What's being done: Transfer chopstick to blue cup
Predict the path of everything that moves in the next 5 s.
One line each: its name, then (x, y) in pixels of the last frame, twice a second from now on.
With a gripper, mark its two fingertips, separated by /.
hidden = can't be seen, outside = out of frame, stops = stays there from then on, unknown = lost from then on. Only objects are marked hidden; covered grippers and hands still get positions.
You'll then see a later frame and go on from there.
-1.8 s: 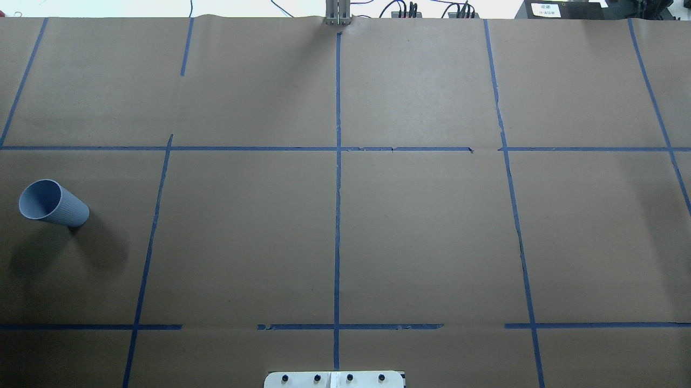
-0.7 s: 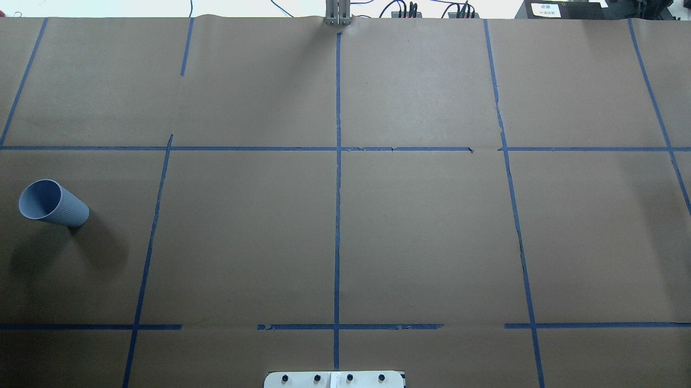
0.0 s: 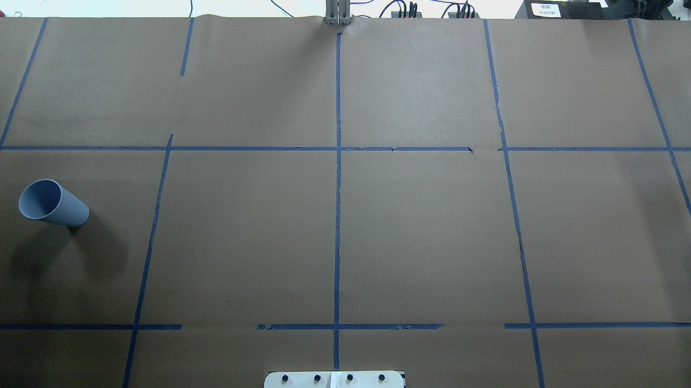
blue cup: (54, 204) (54, 204) (54, 204) (54, 204) (55, 203) (64, 196) (131, 176) (253, 174) (328, 188) (336, 195) (334, 196)
robot's left gripper: outside outside outside/(33, 191) (12, 208)/(48, 206) (28, 210)/(46, 209) (41, 205)/(43, 205) (98, 167)/(100, 167) (239, 182)/(241, 181) (314, 194)/(316, 193) (320, 202)/(323, 201) (309, 201)/(327, 196)

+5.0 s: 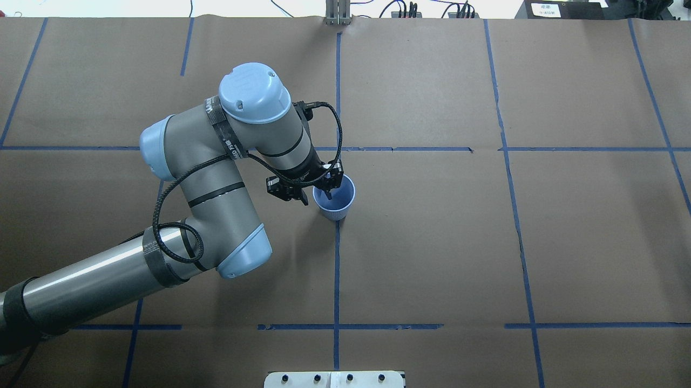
robot's left gripper: (308, 200)/(327, 196) (271, 171)/(316, 156) (233, 162)/(279, 146) (223, 164)/(269, 147) (221, 165)/(267, 148) stops

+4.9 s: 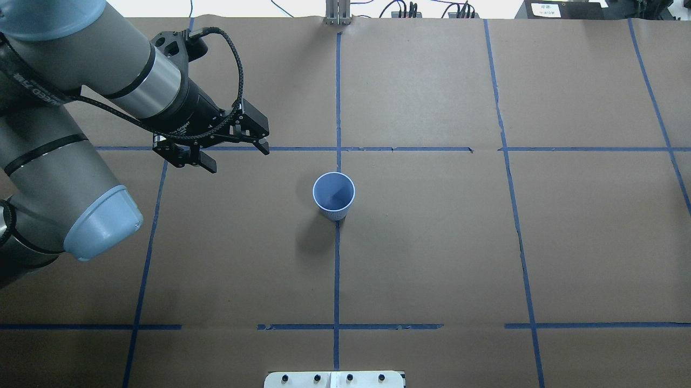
pink chopstick: hidden hidden hidden hidden hidden hidden hidden hidden hidden (663, 67) (532, 106)
robot's left gripper: (218, 167)/(265, 150) (217, 167)/(265, 150) (217, 167)/(265, 150) (217, 167)/(265, 150) (218, 167)/(265, 150) (218, 167)/(266, 150) (218, 168)/(266, 151) (217, 168)/(265, 151) (192, 163)/(240, 149) (94, 135)/(140, 133) outside/(29, 141)
robot's right gripper: outside outside outside outside outside outside outside outside outside outside (542, 112)/(547, 113)

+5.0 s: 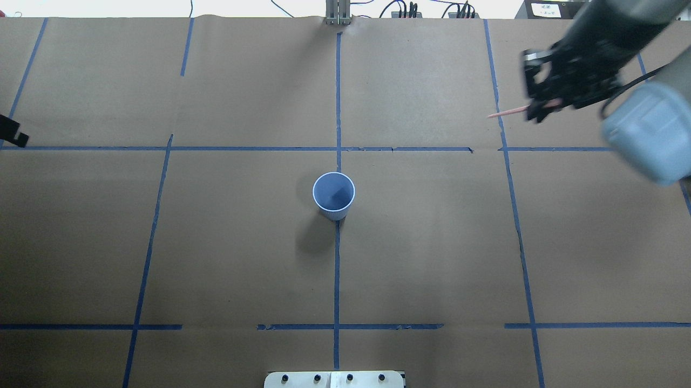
pink chopstick: (524, 109) hidden hidden (334, 205) (326, 213) (309, 189) (317, 174) stops
robot's left gripper: outside/(26, 142) outside outside outside outside outside outside outside outside outside outside
robot's right gripper: (533, 116)/(539, 117) (404, 191)/(409, 193) (357, 218)/(362, 219) (330, 213)/(335, 214) (324, 221)/(329, 222) (305, 216)/(334, 222) (325, 188)/(377, 200) (439, 119)/(492, 133) (575, 96)/(631, 95) outside outside

